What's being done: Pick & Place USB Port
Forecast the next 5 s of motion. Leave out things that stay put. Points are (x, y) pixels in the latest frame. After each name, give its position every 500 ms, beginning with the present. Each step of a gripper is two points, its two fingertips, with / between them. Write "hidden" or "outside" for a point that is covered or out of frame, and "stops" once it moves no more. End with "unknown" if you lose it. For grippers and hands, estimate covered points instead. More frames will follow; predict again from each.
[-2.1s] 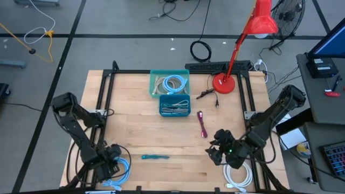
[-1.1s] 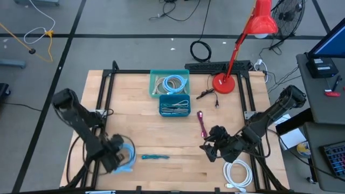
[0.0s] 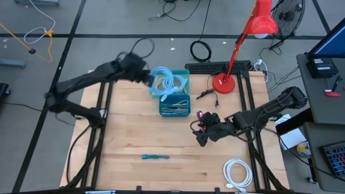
light blue coiled cable: (161, 82) (166, 79) (160, 75) (161, 81) (162, 83) stops
robot's left gripper: (151, 78)/(152, 78) (159, 71)/(159, 71) (153, 67)/(153, 68) (156, 74)/(156, 75) (154, 75)/(155, 76) (154, 71)/(157, 75) (155, 63)/(158, 67) (161, 95)/(163, 101) (156, 120)/(157, 127) (148, 142)/(148, 150) (150, 151)/(149, 158)
robot's right gripper: (193, 132)/(197, 126) (191, 128)/(195, 122) (191, 128)/(196, 122) (190, 125)/(195, 120) (191, 125)/(196, 120) (190, 125)/(195, 120) (190, 125)/(194, 119) (189, 124)/(194, 119) (188, 122)/(193, 117) stops

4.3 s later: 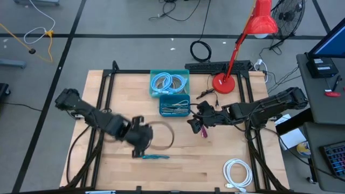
teal bundled cable: (155, 157) (155, 157) (155, 157) (155, 157) (156, 151) (164, 118) (171, 95) (174, 103) stops
robot's left gripper: (149, 135)/(149, 142) (148, 149)/(148, 156) (150, 153)/(150, 160) (149, 154)/(149, 160) (149, 153)/(149, 154) (158, 125)/(158, 126) (167, 98)/(168, 98) (169, 102)/(169, 102) (168, 100)/(169, 100) (168, 96)/(169, 101) (169, 92)/(170, 98)
robot's right gripper: (187, 120)/(192, 116) (187, 120)/(192, 116) (187, 123)/(192, 119) (185, 133)/(189, 130) (184, 133)/(186, 130) (184, 133)/(186, 129) (184, 125)/(186, 121) (191, 115)/(195, 111) (191, 113)/(195, 110) (191, 113)/(195, 109) (197, 120)/(202, 118)

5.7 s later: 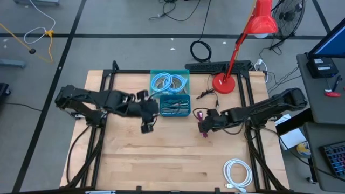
magenta bundled cable: (202, 124) (202, 124) (197, 122) (182, 111) (171, 90) (173, 86) (174, 93) (172, 98) (172, 98) (171, 99) (176, 102)
robot's left gripper: (157, 109)/(158, 115) (147, 123)/(147, 130) (141, 122)/(142, 129) (140, 121)/(142, 127) (138, 122)/(140, 128) (135, 110)/(138, 116) (136, 103)/(140, 107) (136, 100)/(140, 105) (136, 100)/(140, 105) (134, 104)/(138, 109) (134, 104)/(138, 109)
robot's right gripper: (201, 129)/(208, 128) (198, 127)/(203, 126) (199, 127)/(199, 127) (179, 114)/(180, 114) (169, 89)/(169, 89) (172, 90)/(172, 89) (177, 92)/(177, 92) (175, 101)/(175, 100) (172, 99)/(172, 99) (173, 99)/(173, 99) (178, 104)/(178, 104)

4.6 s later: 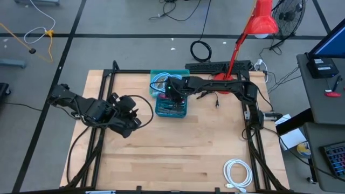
magenta bundled cable: (171, 99) (176, 102) stops
robot's left gripper: (133, 104)/(138, 109) (134, 104)/(138, 109) (134, 104)/(138, 109) (134, 104)/(138, 108) (134, 104)/(138, 109) (134, 104)/(138, 109) (134, 104)/(138, 109) (134, 104)/(138, 109) (134, 104)/(138, 110) (133, 112)/(136, 118) (132, 120)/(135, 127)
robot's right gripper: (173, 99)/(173, 99) (178, 104)/(178, 104) (178, 102)/(179, 99) (173, 101)/(175, 97) (183, 119)/(183, 119) (190, 122)/(190, 122) (187, 117)/(187, 117) (187, 121)/(187, 121) (197, 145)/(197, 145) (208, 161)/(208, 161) (237, 160)/(237, 160)

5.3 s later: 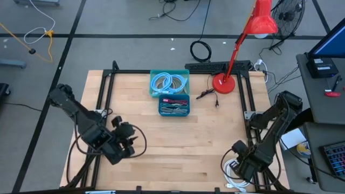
white coiled cable: (238, 174) (238, 174) (238, 174) (227, 169) (195, 151) (169, 106) (169, 68) (165, 61) (166, 76) (169, 83) (173, 83)
robot's left gripper: (135, 130)/(138, 136) (136, 133)/(139, 139) (135, 135)/(138, 141) (135, 134)/(138, 140) (135, 134)/(138, 140) (134, 134)/(136, 140) (134, 116)/(138, 121) (129, 93)/(134, 96) (128, 90)/(133, 93) (139, 79)/(143, 80) (162, 74)/(162, 74)
robot's right gripper: (244, 159)/(245, 158) (240, 165)/(249, 158) (238, 166)/(246, 160) (236, 161)/(237, 161) (206, 147)/(206, 147) (181, 105)/(182, 105) (180, 67)/(180, 67) (173, 58)/(173, 58) (173, 67)/(174, 67) (177, 75)/(177, 74) (182, 73)/(182, 73)

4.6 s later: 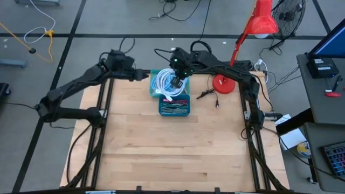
white coiled cable: (170, 84) (174, 83) (174, 85) (175, 86) (175, 88) (178, 92) (178, 89) (177, 85) (177, 85) (178, 83) (177, 80)
robot's left gripper: (145, 76)/(148, 76) (163, 75)/(164, 74) (165, 77)/(165, 77) (158, 73)/(160, 77) (158, 76)/(161, 80) (163, 79)/(168, 84) (167, 77)/(172, 81) (171, 78)/(175, 83) (171, 81)/(173, 85) (170, 76)/(174, 81) (165, 70)/(171, 79)
robot's right gripper: (177, 74)/(178, 73) (182, 74)/(182, 73) (182, 78)/(182, 78) (183, 82)/(183, 82) (185, 80)/(185, 80) (188, 86)/(188, 85) (186, 78)/(187, 77) (185, 75)/(185, 75) (186, 76)/(186, 76) stops

